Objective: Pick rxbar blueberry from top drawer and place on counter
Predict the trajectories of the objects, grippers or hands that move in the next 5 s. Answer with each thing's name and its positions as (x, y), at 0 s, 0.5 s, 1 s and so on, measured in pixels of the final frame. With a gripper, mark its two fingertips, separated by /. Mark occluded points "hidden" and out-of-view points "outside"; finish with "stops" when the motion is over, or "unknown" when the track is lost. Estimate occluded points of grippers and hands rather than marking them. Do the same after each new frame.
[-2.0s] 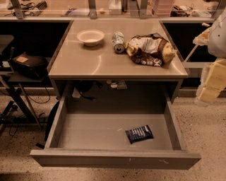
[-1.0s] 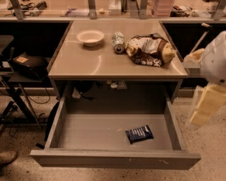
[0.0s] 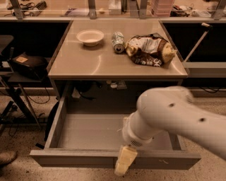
robot gripper with yellow fingers: (119, 173)/(125, 120) (116, 176)/(121, 126) (124, 159)/(133, 115) (132, 142)/(144, 105) (133, 142)/(145, 105) (134, 137)/(148, 103) (132, 134)/(146, 104) (132, 143)/(148, 112) (128, 149)/(145, 118) (123, 148)/(140, 118) (122, 147)/(137, 119)

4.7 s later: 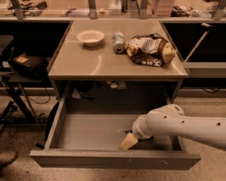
dark blue rxbar blueberry bar: (139, 134) (139, 134) (139, 134) (140, 134) (140, 131) (141, 129) (136, 118) (130, 103) (127, 96) (129, 97) (129, 100)
robot gripper with yellow fingers: (122, 148)/(138, 118) (122, 146)/(137, 119) (122, 144)/(135, 119) (123, 140)/(134, 119) (126, 133)/(132, 119) (128, 126)/(130, 120) (127, 113)/(128, 109) (122, 98)/(125, 95) (120, 90)/(123, 87) (121, 90)/(124, 88) (118, 93)/(122, 90)

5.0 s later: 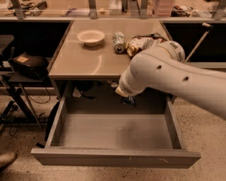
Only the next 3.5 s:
dark blue rxbar blueberry bar: (129, 100) (142, 92) (139, 81) (127, 72) (114, 67) stops
robot gripper with yellow fingers: (118, 93)/(122, 90) (131, 83)/(135, 80) (128, 73)/(130, 71) (115, 68)/(116, 64) (99, 69)/(101, 65) stops

